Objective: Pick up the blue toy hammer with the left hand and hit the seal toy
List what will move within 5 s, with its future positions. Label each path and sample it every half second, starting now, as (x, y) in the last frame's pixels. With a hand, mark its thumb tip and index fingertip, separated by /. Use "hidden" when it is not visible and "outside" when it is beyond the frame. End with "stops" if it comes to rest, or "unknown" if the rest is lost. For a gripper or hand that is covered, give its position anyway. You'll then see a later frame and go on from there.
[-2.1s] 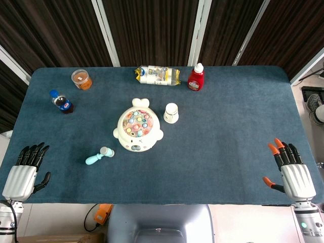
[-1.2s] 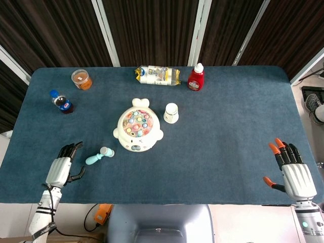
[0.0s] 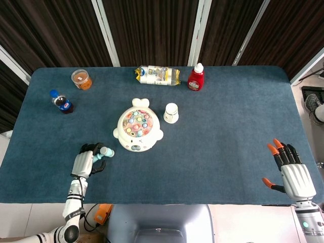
light blue toy hammer: (101, 155) (101, 155) (101, 155) (101, 155) (101, 155) (100, 155) (97, 154) (90, 147) (91, 143) (103, 131) (127, 120)
left robot hand: (104, 161)/(103, 144) (107, 160)/(105, 146) (106, 159)/(103, 146) (104, 159)/(101, 147) (102, 159)/(100, 148) (101, 158)/(98, 148) (98, 157)/(95, 147) (92, 151)/(88, 141) (93, 146)/(87, 137) (104, 134)/(100, 124) (127, 125)/(126, 115)

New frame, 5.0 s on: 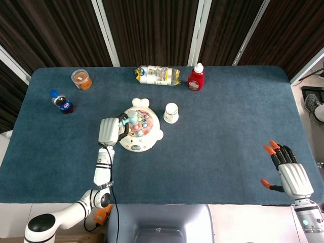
light blue toy hammer: (127, 120) (133, 123) (132, 124) (128, 121) (124, 117) (123, 119) (124, 119) (111, 126) (102, 138) (101, 142) (102, 144)
left robot hand: (127, 125)/(126, 115) (133, 126)/(133, 117) (132, 128)/(132, 119) (129, 124)/(128, 115) (125, 121)/(123, 112) (124, 123)/(122, 113) (124, 122)/(123, 113) (112, 130)/(110, 121) (103, 142)/(100, 132) (102, 146)/(100, 136) (103, 147)/(101, 136)

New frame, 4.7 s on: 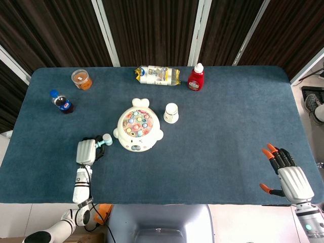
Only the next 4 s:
left robot hand: (103, 146)/(101, 137) (104, 147)/(101, 136) (105, 148)/(103, 135) (106, 148)/(105, 134) (107, 147)/(106, 133) (108, 147)/(106, 133) (106, 146)/(105, 131) (95, 148)/(93, 130) (80, 155)/(77, 132)

